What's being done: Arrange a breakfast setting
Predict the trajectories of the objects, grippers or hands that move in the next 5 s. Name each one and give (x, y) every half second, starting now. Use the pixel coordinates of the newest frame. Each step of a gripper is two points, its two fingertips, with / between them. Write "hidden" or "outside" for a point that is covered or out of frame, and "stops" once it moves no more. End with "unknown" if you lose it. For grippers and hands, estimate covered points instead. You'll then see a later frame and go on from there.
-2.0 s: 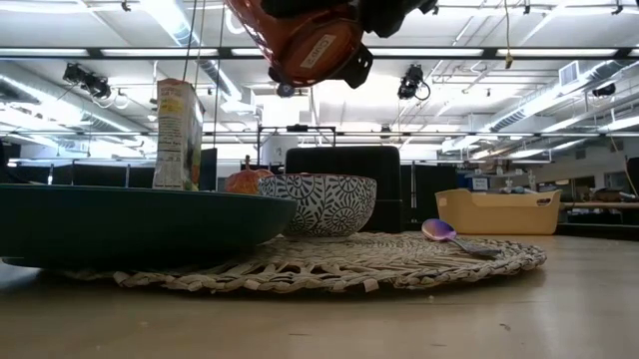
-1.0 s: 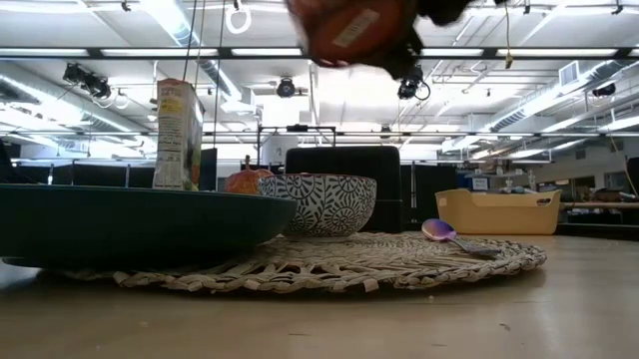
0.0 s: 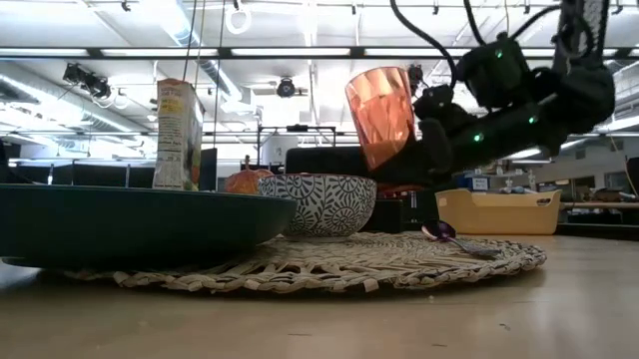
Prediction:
red translucent faceted cup: (387, 130) (372, 156) (368, 166) (367, 170) (366, 171) (368, 172) (374, 172) (381, 172) (385, 172) stops
robot's right gripper: (368, 176)/(377, 183) (350, 193)/(355, 201) (348, 209)/(351, 215) (349, 210)/(351, 215) (350, 218)/(354, 221) (354, 221)/(357, 225) (355, 219)/(358, 224) (382, 201)/(383, 208) (402, 182)/(401, 191) (416, 192)/(417, 198) (447, 137)/(438, 162)

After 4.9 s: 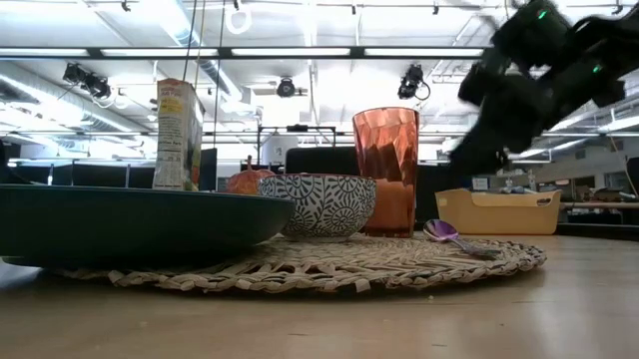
robot's left gripper: outside (239, 28)/(235, 14) (212, 83)/(211, 79) (181, 88)/(179, 83) (158, 72)/(151, 66) (157, 83)/(155, 80) (163, 86)/(160, 84) (160, 87)/(157, 85) (159, 76)/(156, 74) stops
robot's right gripper: (445, 167)/(440, 184) (453, 49)/(437, 78) outside (490, 36)/(489, 36) (505, 60)/(504, 60) (510, 86)/(510, 86) (499, 97)/(498, 99) stops

